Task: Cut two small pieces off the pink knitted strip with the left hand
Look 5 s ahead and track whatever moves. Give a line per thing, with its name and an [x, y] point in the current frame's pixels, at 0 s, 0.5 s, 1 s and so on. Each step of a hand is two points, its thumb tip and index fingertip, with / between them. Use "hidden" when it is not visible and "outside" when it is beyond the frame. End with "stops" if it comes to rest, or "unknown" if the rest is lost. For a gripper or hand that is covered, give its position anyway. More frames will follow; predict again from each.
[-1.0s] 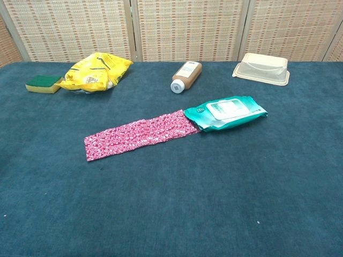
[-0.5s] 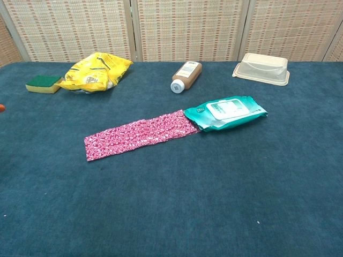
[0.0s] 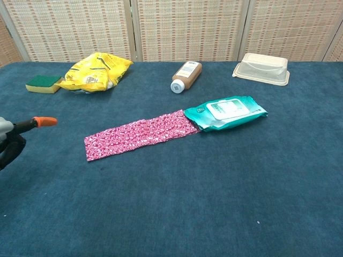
pink patterned square packet: [98, 146] [98, 146] [95, 143] [72, 149] [58, 152] [57, 153] [43, 158] [17, 171] [8, 181] stops
pink patterned square packet: [102, 145] [102, 145] [102, 145] [102, 145] [102, 145] [102, 145] [102, 145] [102, 145] [102, 145] [98, 144] [87, 143]
five-fingered robot hand: [23, 139]/[57, 122] [60, 150]/[92, 138] [56, 154]/[89, 138] [27, 162]/[61, 144] [3, 163]/[36, 146] [16, 156]/[51, 143] [9, 165]/[41, 155] [13, 164]/[39, 152] [50, 149]/[83, 135] [71, 147]/[102, 133] [57, 153]/[89, 138]

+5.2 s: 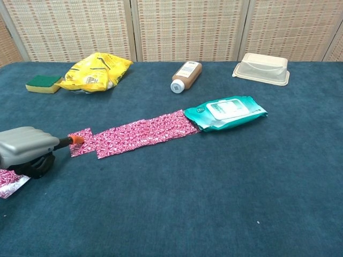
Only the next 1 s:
pink patterned square packet: [82, 142] [49, 136] [35, 135]
five-fingered robot hand: [52, 156]/[84, 140] [20, 148]/[51, 135] [11, 130]/[38, 124]

